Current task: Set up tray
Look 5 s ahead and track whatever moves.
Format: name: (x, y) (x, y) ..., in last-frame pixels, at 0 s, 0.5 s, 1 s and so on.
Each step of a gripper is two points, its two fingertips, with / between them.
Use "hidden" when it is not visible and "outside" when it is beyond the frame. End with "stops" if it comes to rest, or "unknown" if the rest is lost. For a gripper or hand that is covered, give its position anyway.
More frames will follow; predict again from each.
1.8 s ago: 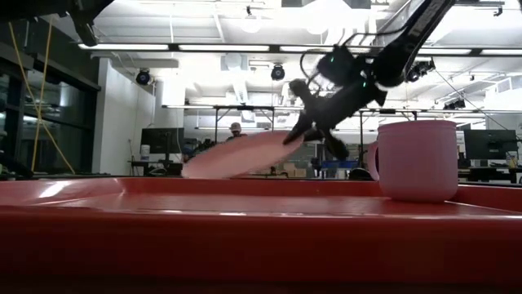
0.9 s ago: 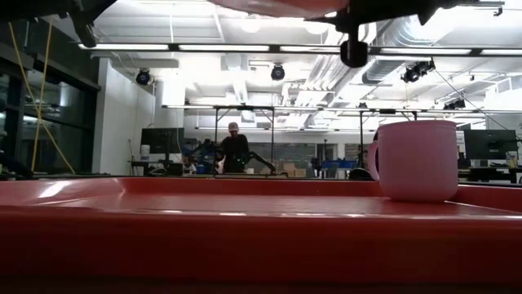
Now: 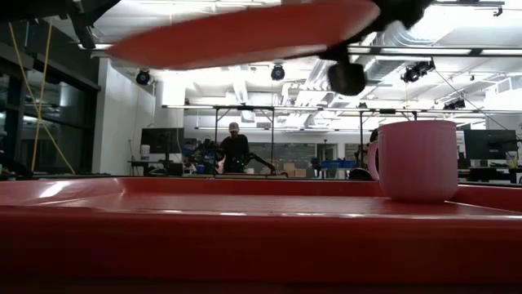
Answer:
pink plate: (243, 34) (251, 143) (288, 153) (322, 159) (294, 171) (314, 176) (334, 181) (347, 194) stops
robot's right gripper: (279, 48)/(279, 48) (262, 102)/(262, 102) (295, 129)/(295, 129) (305, 141)/(305, 141) (297, 169)/(297, 169) (316, 183)/(316, 183) (319, 184)/(322, 188) (337, 181)/(342, 189) (316, 164)/(321, 170) (301, 125)/(301, 125) (367, 123)/(368, 123)

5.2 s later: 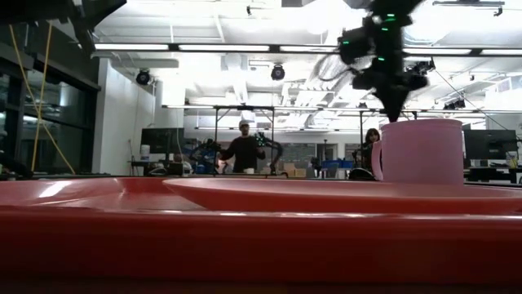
grey bowl: hidden hidden hidden hidden hidden (387, 163) (376, 137) (315, 57) (284, 1) (279, 8) (298, 42)
robot's left gripper: (126, 0)/outside (127, 1)/outside (127, 2)/outside (127, 3)/outside (127, 3)/outside (127, 4)/outside (127, 4)/outside (127, 4)/outside (127, 5)/outside (127, 6)/outside (129, 13)/outside
robot's right gripper: (392, 125)/(392, 125) (403, 151)/(409, 152) (400, 153)/(410, 153) (407, 177)/(416, 176) (405, 178)/(409, 177) (408, 178)/(408, 178) (366, 132)/(366, 132) (301, 31)/(301, 31) outside outside (275, 4)/(275, 5)

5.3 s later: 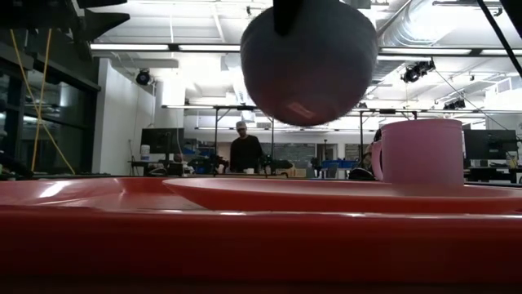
pink plate: (349, 197) (349, 197) (349, 197) (349, 197) (349, 197) (371, 198) (379, 198) stops
grey bowl: (309, 63) (322, 89) (343, 112) (387, 108) (414, 139) (465, 135) (475, 135) (454, 123) (437, 119) (436, 125) (439, 131)
robot's right gripper: (282, 35)/(282, 35) (258, 48)/(258, 48) (282, 103)/(282, 103) (325, 105)/(325, 105) (372, 149)/(372, 149) (480, 142)/(480, 142) (458, 144)/(458, 144) (432, 144)/(432, 144) (401, 85)/(408, 91) (429, 78)/(431, 91) outside/(415, 39)

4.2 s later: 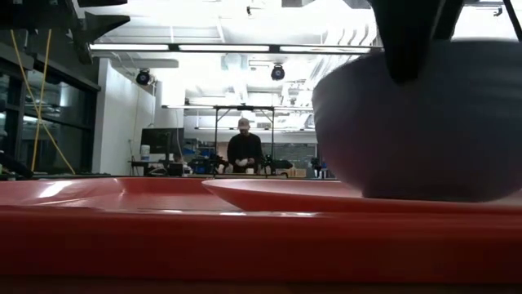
grey bowl: (434, 121) (437, 127) (441, 133) stops
robot's left gripper: (129, 18)/outside (129, 18)/outside (129, 18)/outside (129, 18)/outside (129, 15)/outside (128, 5)/outside (95, 9)/outside (56, 67)/(61, 57) (74, 62)/(83, 52) (90, 32)/(99, 19) (147, 9)/outside
robot's right gripper: (411, 83)/(420, 92) (431, 70)/(428, 88) outside outside outside outside outside/(382, 8) (378, 39)/(387, 51) (379, 40)/(385, 52) stops

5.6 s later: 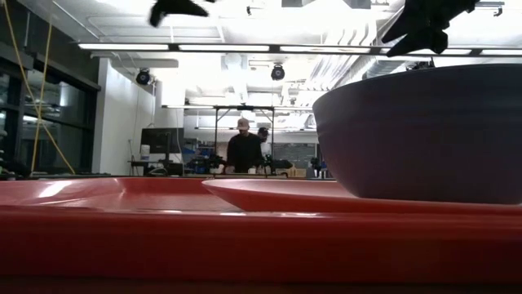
robot's left gripper: (207, 14)/outside (169, 19)/(173, 2) (156, 48)/(164, 33) (97, 71)/(101, 65) (35, 96)/(21, 86) (32, 114)/outside (22, 146)/outside (19, 172)/outside (12, 187)/outside (24, 184)/outside (22, 189)/outside

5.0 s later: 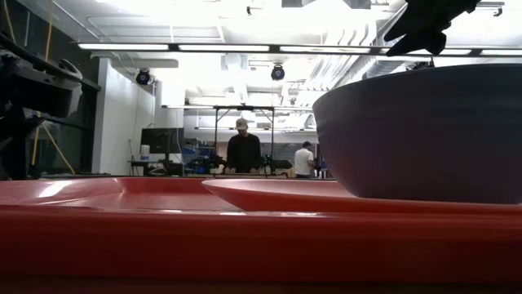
grey cloth napkin: hidden hidden hidden hidden hidden hidden (51, 183) (88, 157) (117, 135) (107, 127) (90, 127)
robot's left gripper: (22, 189)/outside (24, 189)/(2, 212) (25, 191)/(6, 213) (18, 199)/(8, 212) (13, 214)/(12, 215) outside (26, 165)/(26, 165) (83, 121)/(83, 121) (109, 99)/(109, 99) (106, 77)/(106, 77) (61, 126)/(60, 126)

